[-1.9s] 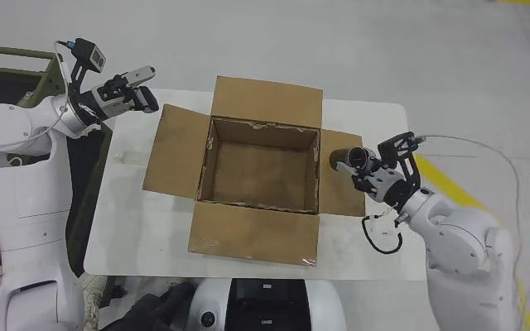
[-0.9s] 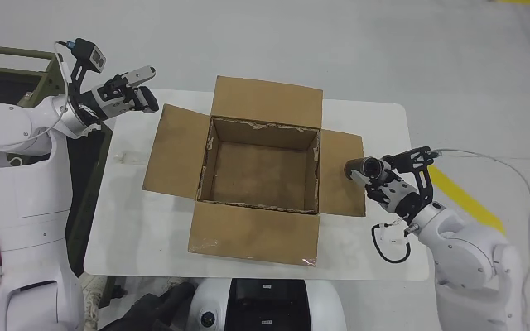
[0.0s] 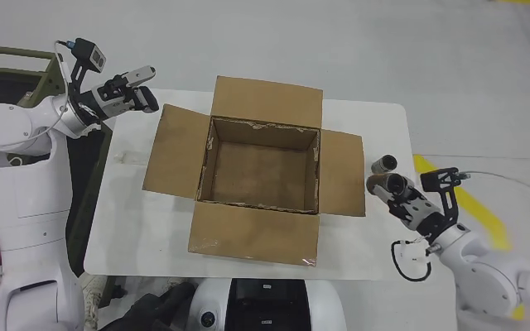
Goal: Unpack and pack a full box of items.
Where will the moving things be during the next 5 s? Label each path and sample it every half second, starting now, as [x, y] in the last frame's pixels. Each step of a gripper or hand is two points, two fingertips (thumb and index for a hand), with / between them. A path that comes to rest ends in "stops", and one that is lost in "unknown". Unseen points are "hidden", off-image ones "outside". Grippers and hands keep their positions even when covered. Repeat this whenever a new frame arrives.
large metal tube: [386, 185] [395, 200] [394, 208] [390, 208] stops
robot's right gripper: [373, 186]/[390, 182] [392, 202]/[409, 201] [383, 207]/[399, 208] [380, 206]/[396, 208] [378, 205]/[395, 208] [371, 205]/[403, 210] [381, 206]/[423, 212] [378, 209]/[421, 214] [371, 205]/[414, 211] [371, 203]/[411, 209] [376, 201]/[398, 203]

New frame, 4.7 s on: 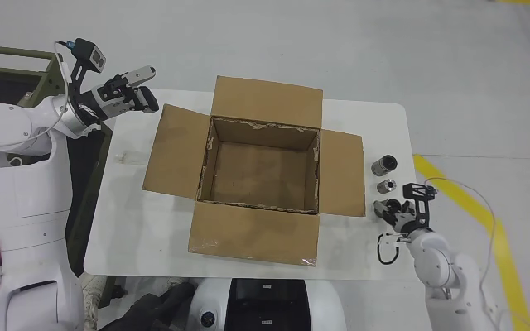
large metal tube: [388, 209] [388, 209] [391, 201] [395, 192] [361, 179] [333, 176] [326, 176] [312, 170] [290, 159] [282, 158] [277, 155]
robot's right gripper: [372, 202]/[405, 207] [378, 201]/[396, 203] [384, 201]/[403, 202] [389, 188]/[411, 186] [348, 176]/[369, 168] [314, 177]/[336, 165] [314, 177]/[335, 165] [297, 174]/[317, 159] [276, 162]/[295, 146] [270, 162]/[288, 146] [269, 162]/[287, 146]

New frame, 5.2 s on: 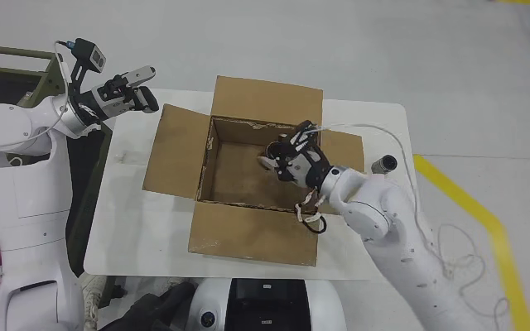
large metal tube: [273, 153] [251, 155] [242, 158] [242, 161] [241, 163] stops
robot's right gripper: [260, 158]/[277, 142] [232, 158]/[246, 143] [227, 163]/[240, 150] [230, 166]/[243, 153] [227, 166]/[244, 150] [221, 171]/[249, 142] [234, 170]/[267, 138] [271, 161]/[309, 134] [316, 155]/[355, 139] [352, 165]/[394, 157] [365, 176]/[406, 175]

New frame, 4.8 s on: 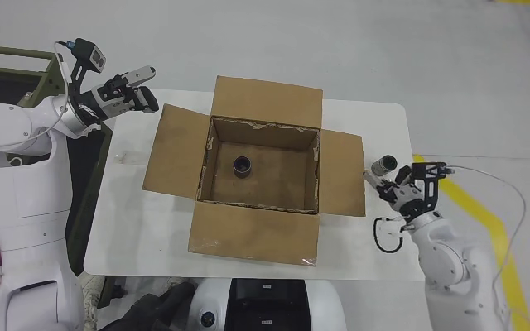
small silver bushing: hidden [387, 186] [387, 186] [387, 186] [386, 186] [383, 183] [379, 172] [375, 161] [348, 148] [296, 141] [275, 151]
robot's right gripper: [362, 173]/[403, 170] [368, 181]/[408, 183] [368, 181]/[404, 186] [367, 180]/[397, 184] [370, 179]/[394, 183] [376, 181]/[386, 183] [385, 181]/[397, 183] [385, 167]/[399, 167] [337, 145]/[352, 141] [284, 140]/[297, 133] [265, 150]/[276, 142]

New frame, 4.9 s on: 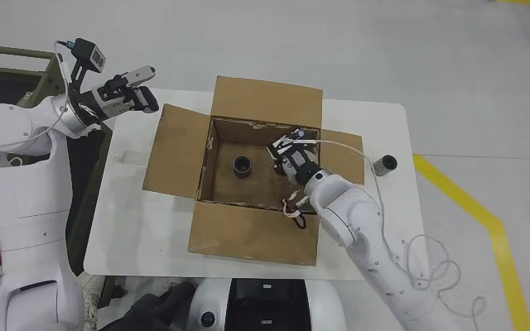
small silver bushing: [276, 150] [271, 155] [267, 160] [265, 165] [264, 169] stops
robot's right gripper: [268, 147]/[279, 139] [262, 154]/[272, 147] [258, 163]/[267, 156] [257, 166]/[266, 160] [252, 171]/[268, 160] [252, 168]/[272, 155] [252, 172]/[276, 154] [284, 165]/[318, 145] [336, 156]/[370, 147] [359, 161]/[392, 159] [363, 162]/[399, 164]

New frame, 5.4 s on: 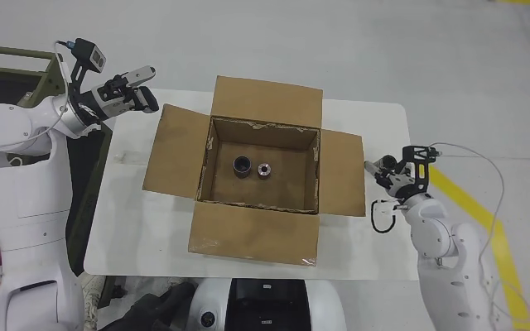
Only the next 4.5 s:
grooved metal tube: [384, 165] [384, 165] [383, 165] [382, 165] [385, 165] [394, 157] [373, 155] [333, 158] [298, 161] [281, 161]
robot's right gripper: [362, 163]/[401, 165] [366, 159]/[405, 165] [365, 159]/[401, 166] [372, 159]/[389, 163] [376, 160]/[393, 163] [386, 153]/[404, 156] [372, 141]/[394, 139] [314, 153]/[335, 144] [283, 166]/[302, 153] [266, 166]/[282, 153]

